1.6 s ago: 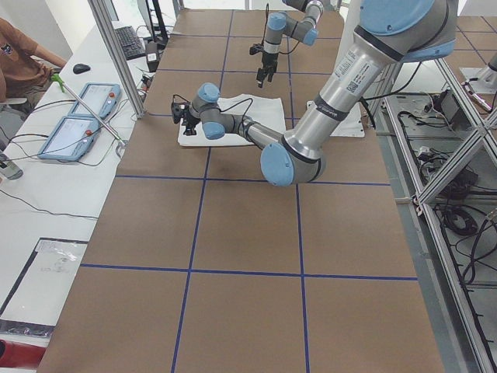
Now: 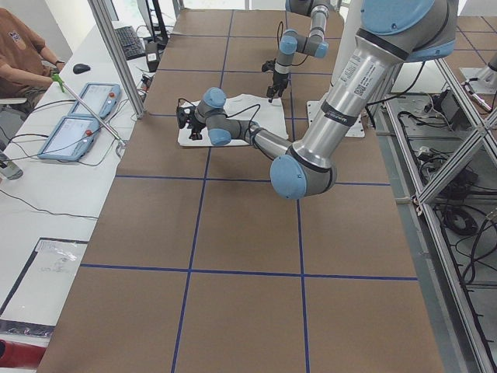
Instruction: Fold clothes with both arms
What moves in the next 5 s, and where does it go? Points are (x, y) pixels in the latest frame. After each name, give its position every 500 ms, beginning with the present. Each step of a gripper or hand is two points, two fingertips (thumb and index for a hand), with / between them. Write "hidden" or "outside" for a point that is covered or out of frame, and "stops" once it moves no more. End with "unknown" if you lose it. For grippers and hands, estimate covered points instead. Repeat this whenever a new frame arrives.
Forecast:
robot's left gripper: (191, 138)/(189, 129) (191, 139)/(189, 129) (191, 138)/(189, 129) (191, 136)/(189, 127) (191, 135)/(190, 125) (200, 131)/(197, 121) (222, 130)/(218, 120) stops

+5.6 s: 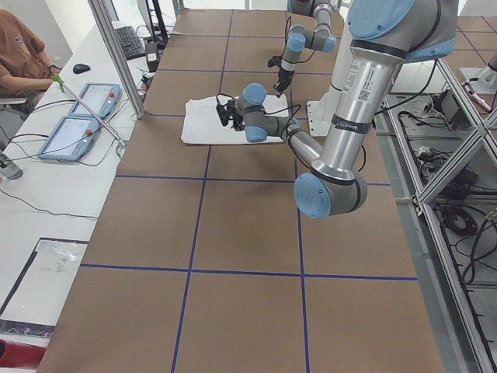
white cloth: (236, 120) (239, 119) (242, 118) (242, 117) (242, 117) (242, 117) (242, 116) (242, 115) (241, 114) (232, 115) (226, 115)
robot's left gripper: (233, 127)/(229, 117) (274, 127)/(269, 118) (296, 140)/(290, 132) (299, 141)/(293, 133) (298, 139)/(294, 133) (296, 138)/(293, 135) (295, 128)/(295, 128) (303, 114)/(303, 113) (275, 97)/(275, 97) (231, 103)/(231, 103) (210, 113)/(210, 113)
robot's right gripper: (278, 96)/(278, 96) (284, 95)/(284, 94) (285, 95)/(286, 95) (285, 95)/(286, 95) (285, 94)/(286, 94) (286, 94)/(286, 94) (287, 93)/(287, 93) (294, 89)/(294, 89) (271, 77)/(271, 77) (236, 76)/(236, 76) (214, 85)/(214, 85)

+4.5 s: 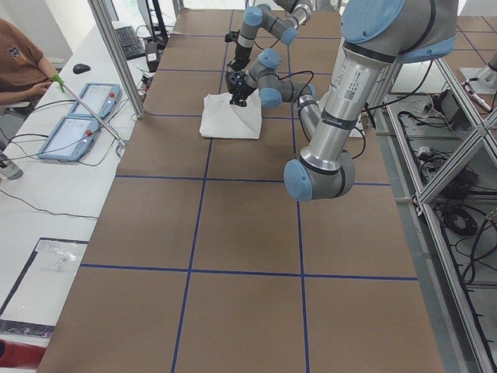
hand on the right: (50, 75)/(55, 79) (48, 76)/(52, 80) (47, 76)/(50, 81) (47, 76)/(50, 81) (47, 76)/(50, 81) (46, 75)/(50, 80) (46, 74)/(49, 79) (45, 71)/(51, 75) (39, 63)/(58, 62) (34, 55)/(66, 49) (25, 51)/(37, 54)
robot's left gripper: (231, 104)/(231, 104) (210, 113)/(210, 113) (192, 125)/(191, 119) (182, 136)/(183, 128) (166, 169)/(171, 161) (166, 205)/(174, 194) (193, 224)/(206, 202) (205, 234)/(217, 211) (215, 238)/(227, 214) (220, 241)/(230, 217) (221, 242)/(231, 218)
robot's right gripper: (235, 76)/(235, 76) (214, 85)/(214, 85) (198, 83)/(202, 81) (191, 65)/(199, 57) (199, 32)/(203, 25) (220, 11)/(220, 5) (241, 7)/(241, 1) (248, 7)/outside (247, 9)/(246, 2) stops

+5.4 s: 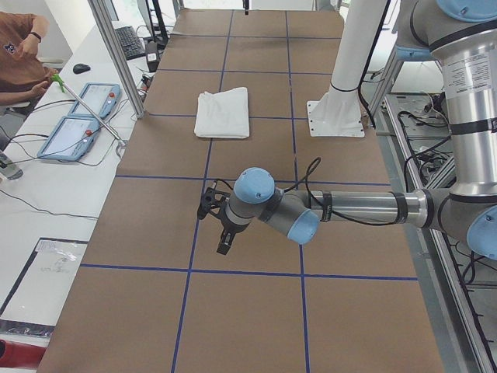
hand on the left: (47, 81)/(50, 84) (47, 81)/(50, 84) (47, 81)/(50, 84) (47, 82)/(50, 84) (46, 79)/(50, 84) (44, 76)/(50, 84) (45, 77)/(50, 85) (45, 78)/(50, 85) (45, 78)/(54, 88) (46, 78)/(59, 91) (46, 78)/(61, 93)
hand on the right: (19, 49)/(16, 58) (19, 47)/(15, 56) (13, 38)/(10, 47) (3, 24)/(1, 32) (2, 18)/(0, 24) (3, 12)/(0, 18) (26, 40)/(26, 45) (50, 70)/(53, 75) (54, 70)/(57, 75) (57, 68)/(60, 73) (59, 67)/(62, 72)
robot's left gripper: (221, 248)/(230, 223) (217, 262)/(224, 235) (212, 261)/(220, 235) (212, 259)/(219, 232) (212, 258)/(219, 231) stops

